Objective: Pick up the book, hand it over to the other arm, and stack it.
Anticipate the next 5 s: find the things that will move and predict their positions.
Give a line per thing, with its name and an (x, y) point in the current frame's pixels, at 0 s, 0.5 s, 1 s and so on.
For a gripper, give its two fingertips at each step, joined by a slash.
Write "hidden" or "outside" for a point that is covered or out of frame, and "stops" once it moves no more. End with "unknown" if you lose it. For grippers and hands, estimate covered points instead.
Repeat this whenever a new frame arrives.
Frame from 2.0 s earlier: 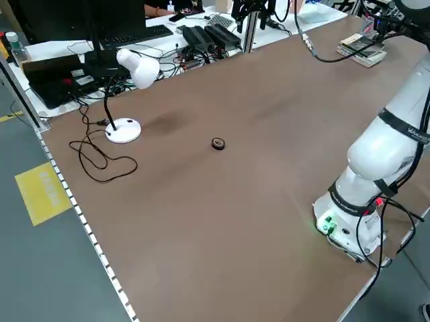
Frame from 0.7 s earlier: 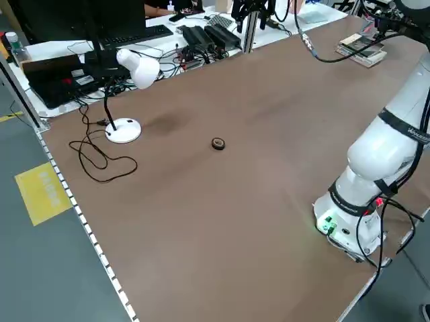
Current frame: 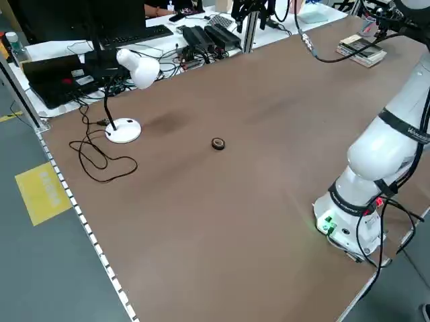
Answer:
left gripper: (240, 32)/(263, 30) (239, 29)/(262, 26) (238, 25)/(261, 22) (237, 16)/(261, 13) (236, 7)/(260, 4) (236, 6)/(260, 3) (236, 8)/(260, 5) (236, 9)/(260, 6) (234, 15)/(257, 11) stops
right gripper: (375, 36)/(380, 42) (375, 35)/(381, 40) (376, 33)/(382, 39) (378, 29)/(384, 35) (380, 25)/(387, 30) stops

